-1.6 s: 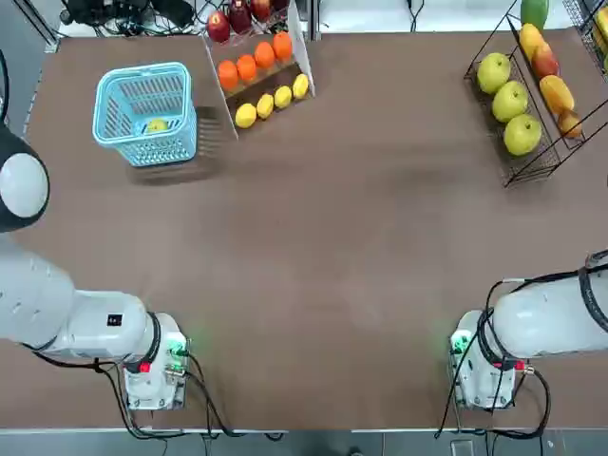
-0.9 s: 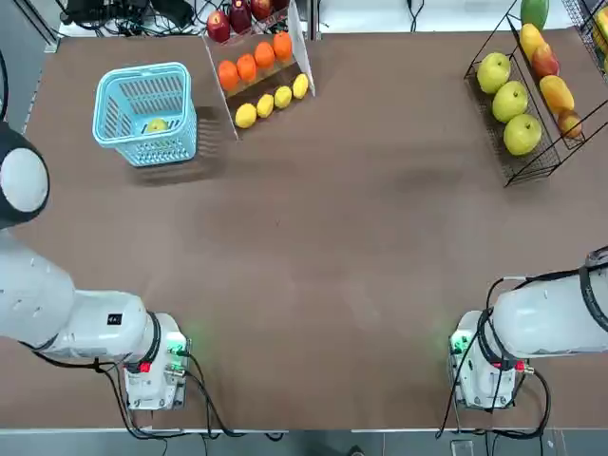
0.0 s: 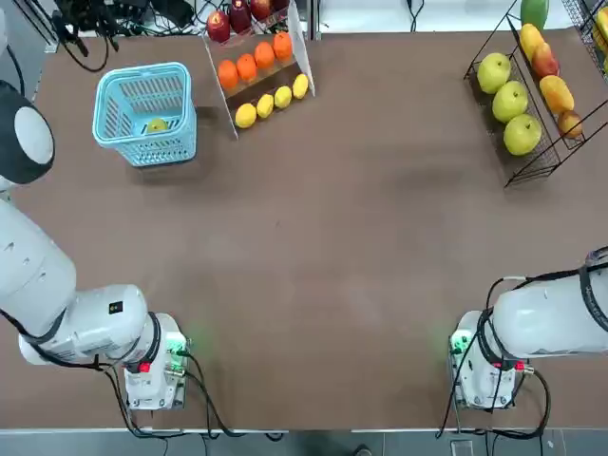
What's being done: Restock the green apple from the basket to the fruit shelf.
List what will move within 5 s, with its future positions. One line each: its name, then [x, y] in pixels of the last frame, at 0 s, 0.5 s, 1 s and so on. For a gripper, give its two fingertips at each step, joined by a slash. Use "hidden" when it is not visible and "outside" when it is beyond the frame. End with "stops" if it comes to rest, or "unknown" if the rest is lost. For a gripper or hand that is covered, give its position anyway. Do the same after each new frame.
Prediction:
green apple: [157, 130] [157, 130] [157, 130] [157, 130] [157, 130] [157, 130] [157, 130] [157, 130] [157, 130] [155, 124] [137, 94]
left gripper: [85, 54]/[117, 48] [98, 74]/[128, 68] [111, 93]/[139, 87] [123, 110]/[150, 104] [131, 124]/[157, 118] [137, 130]/[162, 125] [142, 134]/[166, 128] [143, 133]/[167, 128] [146, 134]/[169, 128] [143, 128]/[168, 123] [124, 97]/[150, 91]

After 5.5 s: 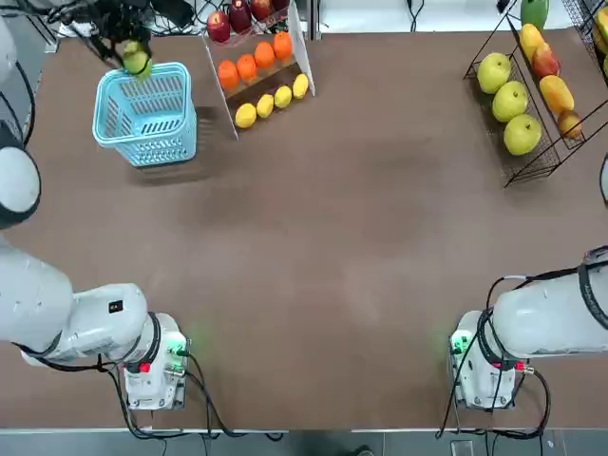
green apple: [137, 61] [214, 37] [274, 19] [332, 40] [345, 51] [359, 61] [366, 69] [370, 75] [382, 66] [395, 53] [409, 39]
left gripper: [122, 66]/[150, 56] [200, 47]/[223, 22] [262, 34]/[281, 6] [320, 54]/[340, 23] [334, 65]/[354, 33] [348, 76]/[368, 44] [354, 83]/[374, 51] [358, 90]/[380, 55] [330, 76]/[354, 40] [293, 57]/[320, 20] outside
right gripper: outside [477, 19]/[478, 0] [451, 37]/[448, 13] [409, 54]/[406, 28] [394, 63]/[391, 36] [379, 71]/[377, 45] [373, 80]/[373, 55] [370, 86]/[373, 61] [380, 77]/[384, 53] [392, 65]/[397, 40] [404, 49]/[409, 27]

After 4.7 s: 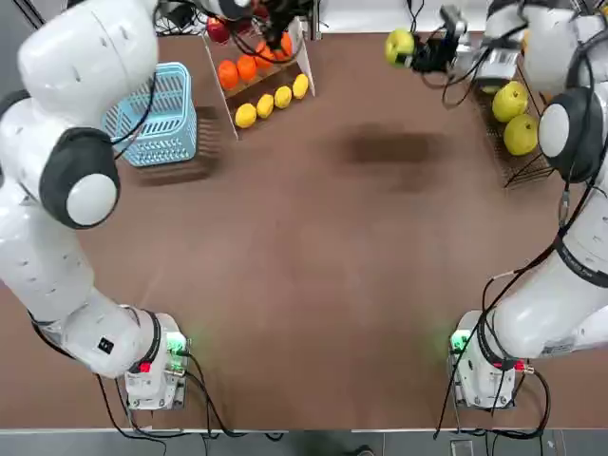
green apple: [400, 48] [415, 33] [431, 19] [475, 7] [514, 1] hidden hidden hidden hidden hidden hidden
right gripper: [397, 60]/[402, 35] [409, 42]/[414, 21] [421, 24]/[427, 7] outside outside outside outside outside outside outside outside

